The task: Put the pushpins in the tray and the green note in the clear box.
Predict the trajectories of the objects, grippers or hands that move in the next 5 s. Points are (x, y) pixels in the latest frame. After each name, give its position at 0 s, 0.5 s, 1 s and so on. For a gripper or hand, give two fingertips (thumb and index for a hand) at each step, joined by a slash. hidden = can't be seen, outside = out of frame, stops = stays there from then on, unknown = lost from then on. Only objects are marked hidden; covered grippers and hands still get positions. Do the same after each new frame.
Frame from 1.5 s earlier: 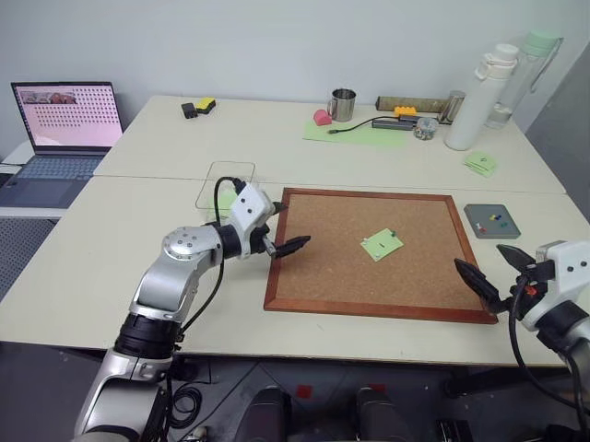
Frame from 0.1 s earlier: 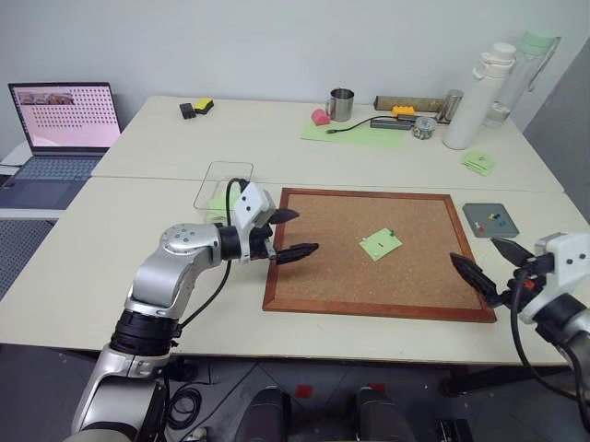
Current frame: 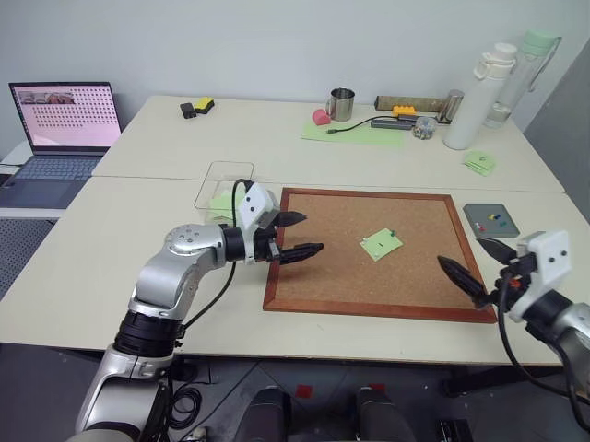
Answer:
dark teal pushpin: (393, 234) (393, 234) (393, 234) (393, 234) (393, 234) (393, 232) (394, 224) (401, 215) hidden hidden hidden
left gripper: (307, 217)/(324, 246) (322, 236)/(331, 254) (336, 254)/(339, 263) (345, 265)/(344, 268) (344, 266)/(343, 269) (344, 266)/(343, 269) (344, 266)/(343, 269) (344, 267)/(343, 270) (342, 272)/(340, 274) stops
right gripper: (438, 256)/(477, 239) (417, 246)/(453, 230) (396, 237)/(430, 222) (381, 231)/(411, 219) (375, 238)/(397, 230) (386, 230)/(393, 227) (392, 224)/(395, 221) (412, 214)/(415, 212) (474, 214)/(478, 211) (478, 203)/(491, 207) (427, 218)/(450, 216)

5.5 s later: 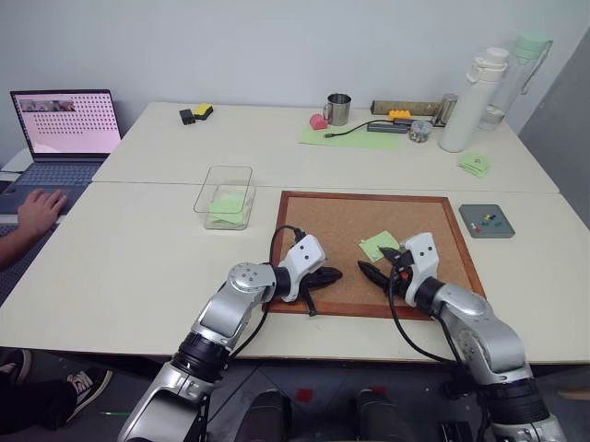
green pushpin: (373, 256) (373, 256) (373, 253) (423, 238) (473, 222) (485, 222) (485, 222) (485, 222) (485, 222) hidden hidden
white pushpin: (360, 241) (360, 241) (360, 241) (358, 242) (356, 242) (356, 242) (356, 242) (355, 242) (353, 242) (391, 227) (438, 208)
left gripper: (342, 273)/(341, 275) (342, 273)/(341, 275) (342, 273)/(341, 275) (339, 274)/(338, 277) (336, 275)/(335, 278) (336, 275)/(335, 278) (335, 276)/(334, 278) (334, 276)/(332, 279) (333, 276)/(331, 279) (343, 253)/(347, 267) (355, 224)/(368, 253)
right gripper: (358, 262)/(379, 248) (366, 258)/(376, 253) (371, 253)/(374, 250) (421, 238)/(425, 235) (472, 222)/(475, 220) (457, 213)/(471, 212) (361, 232)/(379, 219) (344, 249)/(358, 239) (349, 243)/(352, 240) (388, 228)/(391, 225) (436, 208)/(439, 206)
human hand: (22, 205)/(39, 190) (22, 205)/(39, 189) (71, 172)/(84, 161) outside outside outside outside outside outside outside outside

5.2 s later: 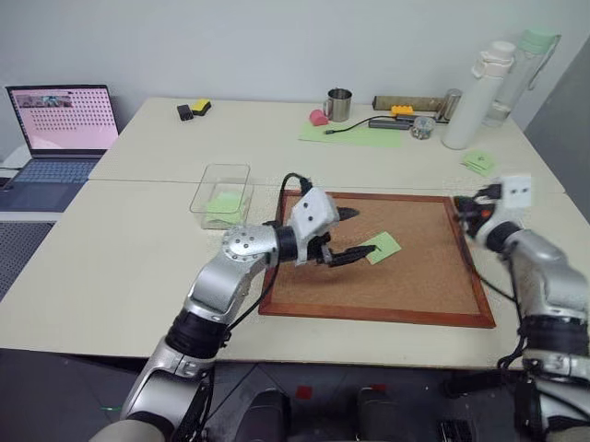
green paper note: (379, 248) (379, 248) (379, 248) (382, 248) (385, 249) (386, 247) (383, 234) (368, 212) (339, 202) (283, 191) (245, 197)
white pushpin: (456, 200) (484, 217) (485, 221) (489, 224) (493, 227) (493, 227) (492, 226) (490, 225) hidden (486, 223) (489, 225)
left gripper: (360, 213)/(376, 247) (374, 209)/(396, 251) (359, 217)/(380, 257) (363, 227)/(384, 262) (371, 237)/(393, 266) (375, 243)/(390, 256) (375, 232)/(382, 240) (357, 213)/(363, 218) (329, 203)/(335, 207) (279, 185)/(283, 190) (244, 182)/(243, 190)
right gripper: (454, 201)/(458, 198) (481, 215)/(485, 212) (482, 203)/(502, 206) (449, 237)/(479, 231) (420, 277)/(455, 261) (429, 281)/(464, 263) (421, 269)/(456, 250) (401, 256)/(431, 234) (381, 250)/(406, 224) (351, 239)/(374, 210) (334, 235)/(355, 204)

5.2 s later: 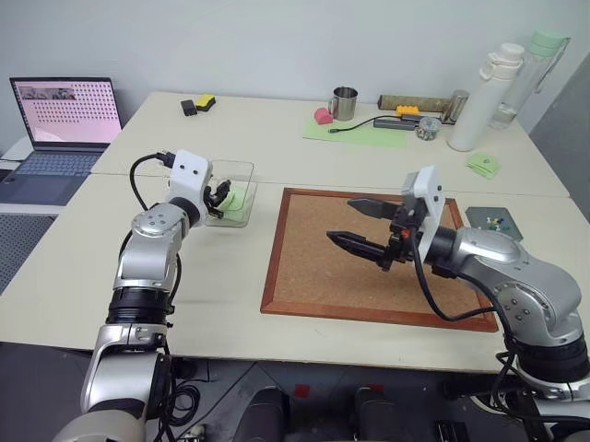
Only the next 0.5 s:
left gripper: (230, 180)/(228, 191) (276, 206)/(292, 229)
right gripper: (326, 233)/(348, 202) (382, 251)/(406, 224)

